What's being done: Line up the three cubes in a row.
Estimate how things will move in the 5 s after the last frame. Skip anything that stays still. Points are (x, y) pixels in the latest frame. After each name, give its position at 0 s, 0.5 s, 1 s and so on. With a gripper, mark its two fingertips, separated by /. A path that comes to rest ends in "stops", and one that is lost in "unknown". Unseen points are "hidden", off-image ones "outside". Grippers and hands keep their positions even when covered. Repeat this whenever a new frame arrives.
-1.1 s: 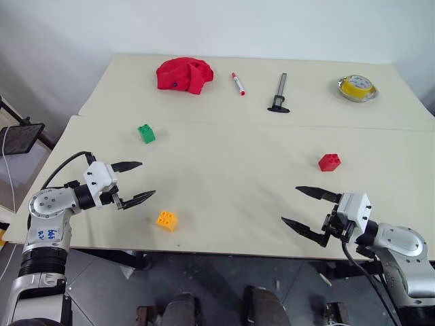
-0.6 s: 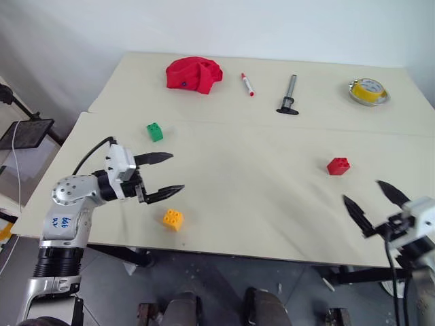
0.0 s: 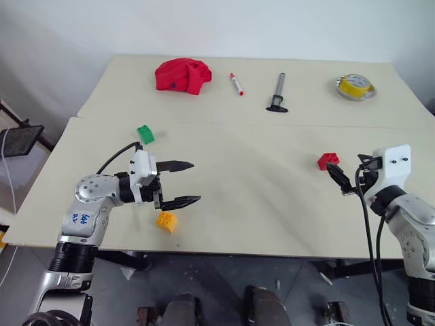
red cube: (328, 162) (329, 161) (273, 186) (265, 195) (268, 196) (273, 197) stops
green cube: (145, 134) (144, 134) (147, 133) (141, 134) (146, 134) (152, 133) (153, 132) hidden (155, 130) (155, 130) (157, 124)
left gripper: (194, 165)/(201, 197) (195, 166)/(202, 198) (192, 167)/(199, 197) (179, 160)/(192, 187) (61, 206)/(93, 204) (104, 164)/(132, 162) (133, 131)/(158, 130) (139, 129)/(162, 127) (142, 127)/(165, 125) (143, 127)/(167, 124) (147, 125)/(167, 125)
right gripper: (358, 156)/(327, 163) (338, 156)/(320, 162) (270, 178)/(267, 194) (253, 185)/(256, 209) (283, 160)/(273, 190) (286, 166)/(275, 197) (283, 173)/(273, 205) (280, 174)/(270, 207) stops

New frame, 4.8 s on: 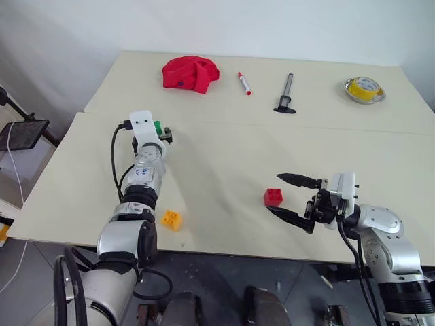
green cube: (156, 130) (160, 117) (180, 120) (202, 150) (224, 180) (231, 192) stops
yellow cube: (172, 219) (169, 220) (170, 220) (170, 220) (169, 220) (167, 221) (169, 220) (173, 215) (188, 198) (195, 190) (196, 190)
left gripper: (144, 130)/(167, 129) (151, 117)/(167, 118) (170, 113)/(183, 123) (192, 129)/(200, 146) (214, 144)/(217, 168) (187, 159)/(188, 189) (163, 192)/(160, 225) (169, 201)/(168, 223) (186, 189)/(187, 204) (174, 173)/(175, 195) (150, 168)/(152, 196)
right gripper: (277, 175)/(266, 206) (285, 178)/(274, 208) (304, 179)/(292, 209) (304, 181)/(293, 213) (304, 184)/(293, 217) (290, 188)/(284, 225) (280, 202)/(279, 241) (284, 208)/(283, 246) (291, 207)/(287, 242) (296, 198)/(291, 232) (303, 181)/(298, 215)

